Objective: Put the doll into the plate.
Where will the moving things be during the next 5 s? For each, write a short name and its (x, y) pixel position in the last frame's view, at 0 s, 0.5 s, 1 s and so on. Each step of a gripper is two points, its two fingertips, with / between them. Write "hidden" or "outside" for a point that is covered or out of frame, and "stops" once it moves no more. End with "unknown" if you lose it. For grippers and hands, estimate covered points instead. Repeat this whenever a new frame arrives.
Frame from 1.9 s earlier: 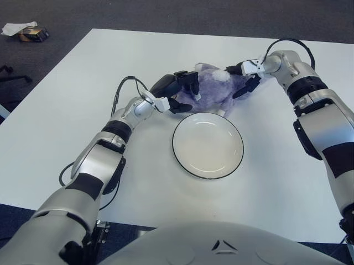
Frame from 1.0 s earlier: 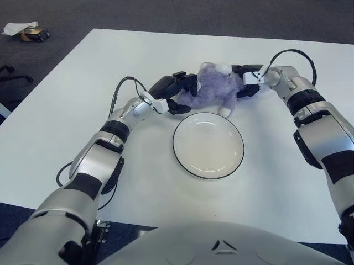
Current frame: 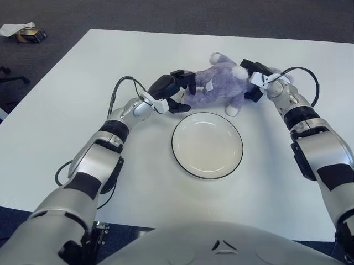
purple plush rabbit: (232, 82) (233, 78) (232, 69) (232, 58) (235, 45) (235, 43) (236, 49) (252, 59) (262, 62) stops
left gripper: (191, 108)/(194, 95) (191, 100)/(191, 85) (192, 97)/(190, 80) (192, 95)/(188, 77) (192, 92)/(189, 75) (192, 92)/(188, 76) (194, 91)/(194, 65) (195, 87)/(196, 60) (194, 81)/(196, 60) (192, 82)/(194, 64) (192, 84)/(192, 65)
right gripper: (240, 94)/(237, 69) (239, 91)/(241, 67) (233, 85)/(241, 62) (234, 78)/(247, 54) (238, 71)/(254, 48) (237, 71)/(254, 49) (242, 75)/(260, 42) (251, 78)/(257, 49) (258, 77)/(251, 53) (261, 74)/(249, 54) (259, 74)/(247, 55)

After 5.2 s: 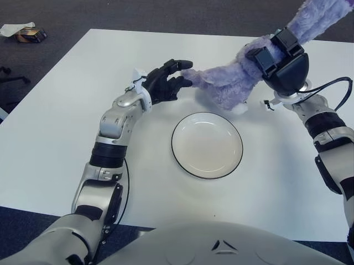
purple plush rabbit: (262, 59) (260, 57) (259, 56) (258, 57) (257, 59) (259, 57) (261, 57) (262, 57) (263, 56) (264, 54) (264, 52)
left gripper: (192, 83)/(192, 65) (191, 79)/(193, 60) (192, 78)/(191, 53) (196, 82)/(188, 39) (192, 83)/(197, 32) (198, 81)/(216, 31) (204, 92)/(226, 39) (206, 99)/(227, 48) (205, 101)/(223, 55) (210, 99)/(221, 54) (214, 97)/(220, 54)
right gripper: (258, 73)/(246, 55) (258, 72)/(245, 53) (257, 71)/(244, 52) (256, 72)/(243, 53) (256, 73)/(242, 55) (258, 71)/(244, 53) (259, 72)/(247, 52) (260, 72)/(248, 52) (261, 70)/(249, 50) (263, 68)/(250, 47) (265, 66)/(252, 44)

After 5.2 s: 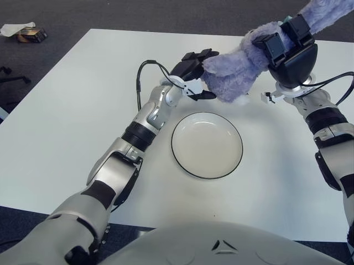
purple plush rabbit: (264, 51) (265, 50) (266, 49) (267, 50) (268, 50) (267, 50) (267, 49) (266, 52) (264, 57) (258, 66) (251, 73)
left gripper: (216, 96)/(219, 54) (220, 95)/(222, 52) (224, 93)/(225, 51) (229, 94)/(230, 53) (231, 95)/(232, 55) (230, 91)/(230, 56) (230, 87)/(228, 57) (228, 87)/(228, 58) (225, 85)/(224, 61) (220, 86)/(218, 64) (211, 85)/(211, 63)
right gripper: (265, 65)/(252, 43) (266, 64)/(253, 41) (267, 64)/(254, 40) (268, 64)/(255, 41) (269, 65)/(255, 42) (269, 65)/(256, 41) (268, 64)/(256, 40) (267, 71)/(258, 41) (261, 77)/(258, 43) (255, 84)/(257, 48) (260, 85)/(262, 55)

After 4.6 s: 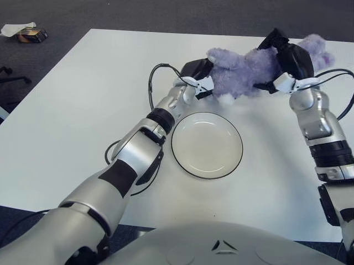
purple plush rabbit: (257, 67) (249, 75) (241, 76) (237, 75) (235, 72) (234, 70) (233, 67) (233, 66) (233, 66) (233, 68) (234, 70)
left gripper: (219, 87)/(217, 65) (209, 84)/(210, 62) (205, 85)/(207, 63) (203, 85)/(206, 63) (201, 82)/(207, 61) (202, 78)/(209, 58) (202, 73)/(211, 55) (204, 71)/(213, 54) (205, 70)/(216, 55) (206, 70)/(218, 56) (207, 69)/(220, 57)
right gripper: (253, 86)/(257, 50) (261, 84)/(263, 56) (272, 84)/(259, 59) (278, 82)/(257, 56) (277, 82)/(260, 47) (275, 76)/(268, 31) (273, 70)/(276, 16) (263, 75)/(265, 27) (255, 78)/(253, 44) (253, 76)/(250, 51) (253, 73)/(253, 54)

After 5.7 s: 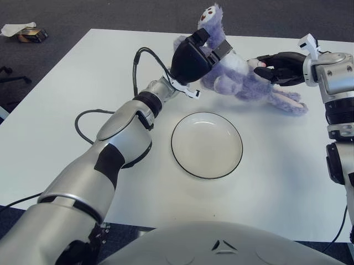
purple plush rabbit: (235, 73) (239, 76) (243, 78) (243, 79) (242, 79) (245, 79) (246, 81) (245, 82) (244, 84) (244, 86) (243, 88)
left gripper: (209, 68)/(223, 59) (214, 68)/(230, 58) (218, 68)/(236, 57) (219, 67)/(236, 57) (219, 66)/(237, 56) (222, 67)/(239, 57) (223, 68)/(240, 58) (221, 62)/(233, 49) (216, 48)/(218, 28) (211, 34)/(202, 8) (187, 21)/(170, 0)
right gripper: (254, 70)/(256, 59) (254, 72)/(260, 65) (255, 74)/(263, 71) (253, 80)/(262, 72) (251, 86)/(261, 73) (252, 88)/(260, 71) (252, 92)/(256, 72) (251, 96)/(255, 75) (251, 97)/(254, 75) stops

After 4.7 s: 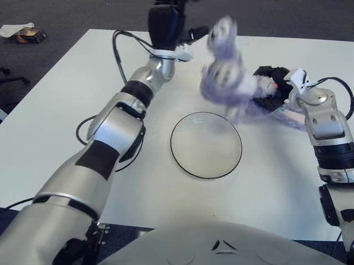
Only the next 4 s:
purple plush rabbit: (243, 87) (243, 89) (243, 90) (240, 85) (234, 83) (227, 83) (216, 93) (213, 107) (210, 119)
left gripper: (209, 29)/(196, 0) (172, 16)/(153, 0) (148, 11)/(124, 0) (148, 31)/(136, 6) (156, 54)/(147, 33) (164, 73)/(157, 56) (170, 80)/(167, 63) (176, 82)/(173, 65) (178, 82)/(176, 66)
right gripper: (252, 99)/(253, 76) (252, 99)/(251, 77) (251, 99)/(250, 77) (249, 96)/(248, 73) (246, 91)/(242, 67) (242, 88)/(235, 63) (236, 93)/(225, 66) (232, 101)/(218, 75) (229, 111)/(214, 85)

